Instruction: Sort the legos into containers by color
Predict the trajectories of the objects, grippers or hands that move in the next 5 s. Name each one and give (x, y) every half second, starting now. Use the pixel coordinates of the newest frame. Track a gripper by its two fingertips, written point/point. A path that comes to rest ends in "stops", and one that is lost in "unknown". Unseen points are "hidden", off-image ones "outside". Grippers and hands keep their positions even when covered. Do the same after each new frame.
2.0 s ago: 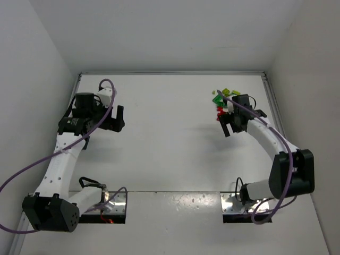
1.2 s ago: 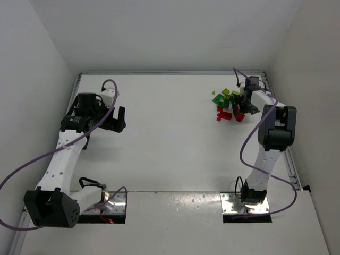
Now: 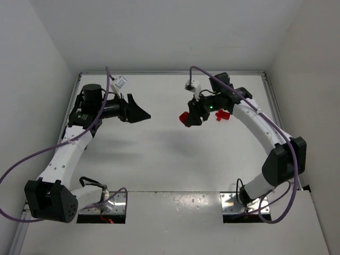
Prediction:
red round flower-shaped lego: (185, 118) (164, 122) (158, 125) (152, 126) (148, 122) (115, 95) (80, 84) (79, 96) (87, 106) stops
robot's left gripper: (141, 113)/(150, 116) (147, 119)/(154, 119) (150, 121)/(154, 118) (152, 125)/(154, 124) (146, 123)/(148, 122) (103, 92)/(107, 91) (75, 83)/(81, 82) (74, 94)/(80, 93) (75, 98)/(87, 96) (79, 92)/(94, 93) (89, 95)/(102, 98)
robot's right gripper: (186, 123)/(189, 118) (165, 128)/(167, 122) (157, 131)/(159, 124) (157, 130)/(159, 123) (159, 134)/(164, 120) (182, 136)/(192, 121) (192, 138)/(205, 127) (200, 126)/(215, 119) (213, 120)/(228, 117) (224, 113)/(236, 110) (228, 123)/(238, 116)

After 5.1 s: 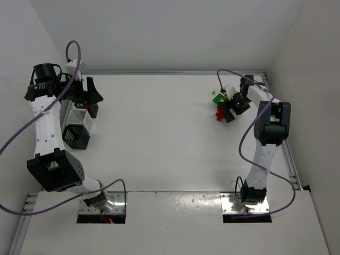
long red lego brick: (224, 115) (224, 115) (224, 115) (223, 120) (181, 118) (153, 118) (145, 119) (137, 110) (106, 84) (86, 91) (83, 100)
robot's left gripper: (89, 95)/(102, 98) (91, 96)/(103, 98) (91, 95)/(104, 97) (100, 101)/(111, 104) (131, 110)/(137, 108) (144, 115)/(149, 110) (148, 119)/(150, 116) (144, 116)/(146, 115) (98, 73)/(102, 73) (81, 89)/(86, 89) (81, 98)/(86, 98)
robot's right gripper: (228, 122)/(238, 115) (226, 120)/(235, 112) (224, 118)/(229, 113) (225, 125)/(227, 122) (182, 121)/(183, 117) (155, 121)/(157, 117) (148, 123)/(149, 119) (150, 125)/(155, 113) (181, 125)/(190, 113) (205, 119)/(216, 113) (222, 113)/(234, 111)

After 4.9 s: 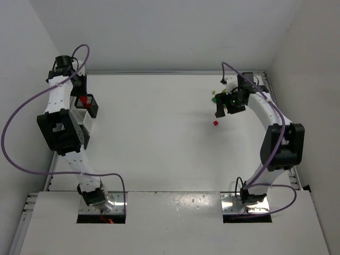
red rounded lego brick: hidden (235, 107) (235, 107) (235, 107) hidden hidden (183, 109) (162, 127) (156, 126) (153, 126) (153, 127)
robot's left gripper: (81, 96)/(85, 96) (79, 98)/(91, 97) (83, 75)/(96, 75) (90, 81)/(102, 80) (91, 83)/(103, 81) (103, 94)/(115, 93) (141, 116)/(146, 116) (151, 122)/(154, 118) (152, 123)/(154, 118) (153, 125)/(155, 122) (154, 126)/(155, 123)
robot's right gripper: (218, 116)/(230, 113) (234, 106)/(246, 105) (237, 107)/(248, 107) (235, 113)/(244, 112) (233, 108)/(240, 108) (230, 114)/(232, 114) (182, 114)/(183, 111) (163, 131)/(164, 128) (157, 130)/(158, 127) stops

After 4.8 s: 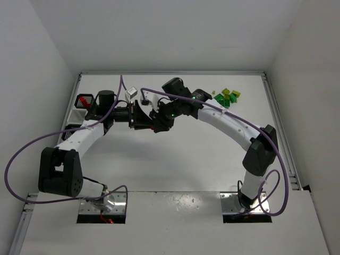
red rounded lego brick: (153, 126) (145, 124) (114, 110) (84, 97) (81, 98) (83, 101) (85, 104) (85, 104) (85, 104) hidden (85, 104)
small red square lego: hidden hidden hidden (216, 123) (216, 123) (216, 123) (216, 123) (216, 124) (216, 124) (206, 124) (184, 123)
robot's left gripper: (154, 126)/(155, 123) (150, 125)/(152, 123) (110, 91)/(114, 90) (78, 93)/(84, 92) (77, 98)/(84, 97) (79, 94)/(89, 91) (93, 78)/(107, 79) (98, 82)/(112, 82) (104, 89)/(117, 88) (124, 113)/(134, 114) (158, 124)/(165, 133)
robot's right gripper: (155, 130)/(156, 127) (157, 131)/(160, 122) (187, 129)/(193, 120) (200, 129)/(208, 122) (208, 125)/(217, 121) (215, 122)/(224, 120) (217, 125)/(224, 123) (215, 123)/(222, 121) (215, 123)/(219, 122) (202, 119)/(204, 119) (176, 121)/(176, 121)

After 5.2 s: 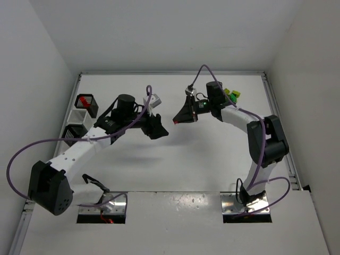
small red square lego: (176, 122) (173, 122) (172, 123) (159, 122) hidden (85, 96) hidden hidden hidden hidden hidden
robot's left gripper: (161, 124)/(168, 133) (168, 119)/(174, 127) (170, 122)/(172, 124) (160, 122)/(162, 125) (105, 93)/(108, 94) (87, 95)/(90, 95) (82, 97)/(86, 96) (79, 99)/(88, 98) (82, 97)/(91, 96) (82, 81)/(94, 83) (85, 82)/(97, 82)
robot's right gripper: (174, 121)/(174, 121) (171, 122)/(171, 122) (169, 123)/(169, 124) (178, 111)/(179, 117) (204, 100)/(212, 99) (209, 106)/(217, 105) (209, 107)/(217, 106) (209, 107)/(218, 106) (214, 114)/(220, 113) (223, 122)/(229, 121) (221, 114)/(229, 113)

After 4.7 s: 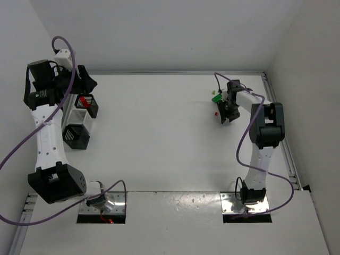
short red rectangular lego: hidden hidden (221, 108) (219, 115) (205, 125) (183, 121) (177, 120) (175, 121) (175, 121) (165, 120) (116, 100)
robot's left gripper: (84, 81)/(96, 82) (86, 82)/(97, 82) (86, 82)/(97, 82) (87, 83)/(99, 84) (124, 111)/(132, 115) (153, 126)/(159, 132) (163, 116)/(169, 121) (171, 120)/(176, 125) (173, 119)/(175, 121) (171, 121)/(172, 122) (116, 98)/(118, 99)
robot's right gripper: (223, 122)/(230, 121) (218, 109)/(227, 108) (219, 108)/(224, 108) (219, 115)/(224, 115) (204, 122)/(207, 123) (181, 121)/(183, 124) (176, 117)/(177, 121) (174, 118)/(175, 122) (173, 119)/(174, 123) (175, 114)/(176, 122) (193, 96)/(199, 97)

